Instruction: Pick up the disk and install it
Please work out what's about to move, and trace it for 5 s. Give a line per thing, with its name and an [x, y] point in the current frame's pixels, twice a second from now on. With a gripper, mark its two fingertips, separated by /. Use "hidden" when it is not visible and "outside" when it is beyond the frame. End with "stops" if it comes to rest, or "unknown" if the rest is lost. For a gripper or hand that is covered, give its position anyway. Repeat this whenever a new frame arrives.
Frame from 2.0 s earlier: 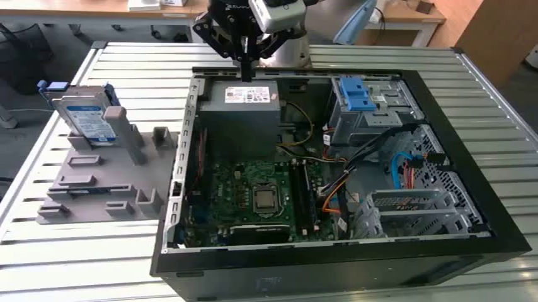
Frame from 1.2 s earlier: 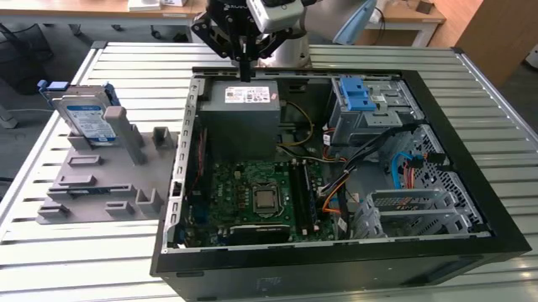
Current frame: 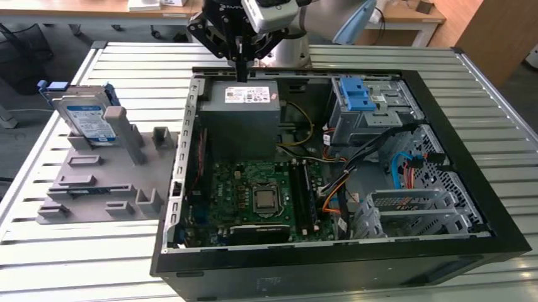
gripper: [244, 79]/[243, 79] [243, 79]/[243, 79] [242, 79]/[241, 79] [240, 79]/[239, 79] [237, 79]/[237, 79] [234, 79]/[233, 79] [231, 79]/[230, 79] [227, 78]/[226, 78] [223, 78]/[223, 78] [220, 78]/[220, 78] [217, 78]/[217, 78]

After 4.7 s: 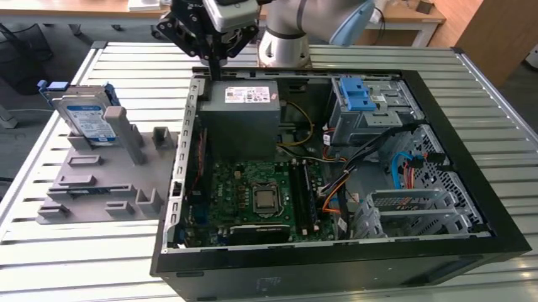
gripper: [219, 78]/[218, 78] [216, 78]/[215, 78] [213, 78]/[212, 78] [210, 77]/[210, 77] [207, 77]/[207, 77] [205, 77]/[205, 77] [203, 77]/[203, 77] [201, 77]/[200, 77] [198, 77]/[198, 77] [196, 76]/[196, 76] [194, 76]/[194, 76]

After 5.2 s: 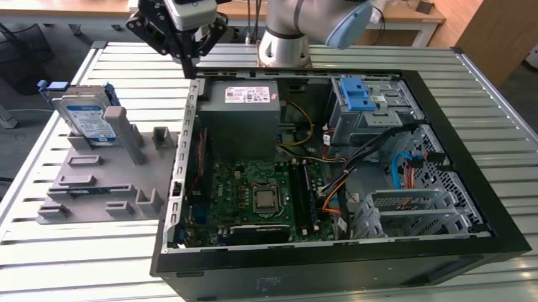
gripper: [193, 76]/[193, 76] [191, 76]/[190, 76] [189, 76]/[188, 76] [187, 76]/[186, 76] [185, 76]/[184, 76] [183, 76]/[182, 76] [181, 76]/[180, 76] [178, 76]/[178, 76] [176, 76]/[175, 76] [173, 76]/[173, 76] [170, 75]/[170, 75]

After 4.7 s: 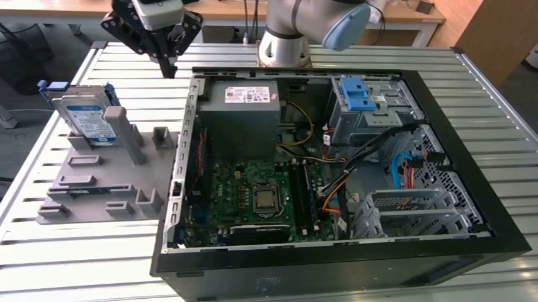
gripper: [172, 76]/[171, 76] [168, 75]/[168, 75] [166, 75]/[165, 75] [164, 74]/[164, 74] [161, 72]/[161, 72] [158, 71]/[157, 71] [153, 70]/[153, 70] [150, 69]/[149, 69] stops

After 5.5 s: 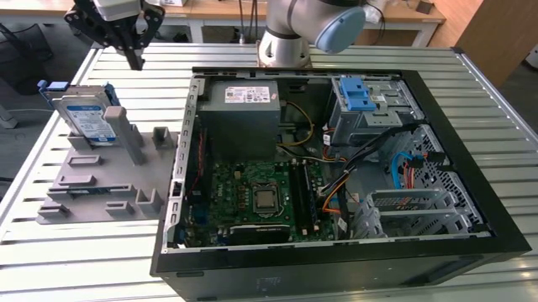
gripper: [139, 68]/[139, 68] [132, 68]/[132, 68] [124, 68]/[124, 68] [118, 69]/[118, 69] [112, 69]/[111, 69] [111, 70]/[110, 70] [110, 70]/[109, 70] [105, 71]/[105, 71] [100, 72]/[100, 72] [95, 73]/[94, 73] [89, 74]/[89, 74]

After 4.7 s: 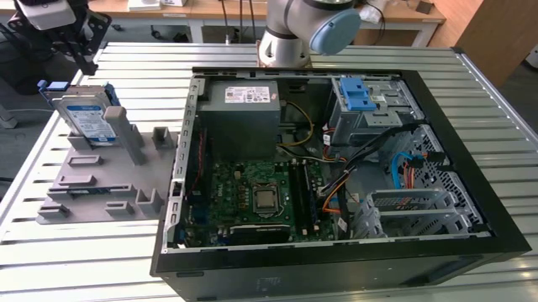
gripper: [92, 73]/[91, 73] [89, 74]/[88, 74] [89, 74]/[88, 74] [87, 74]/[87, 74] [83, 75]/[82, 75] [77, 76]/[77, 76] [71, 76]/[70, 76] [64, 76]/[63, 76] [56, 76]/[56, 76] stops

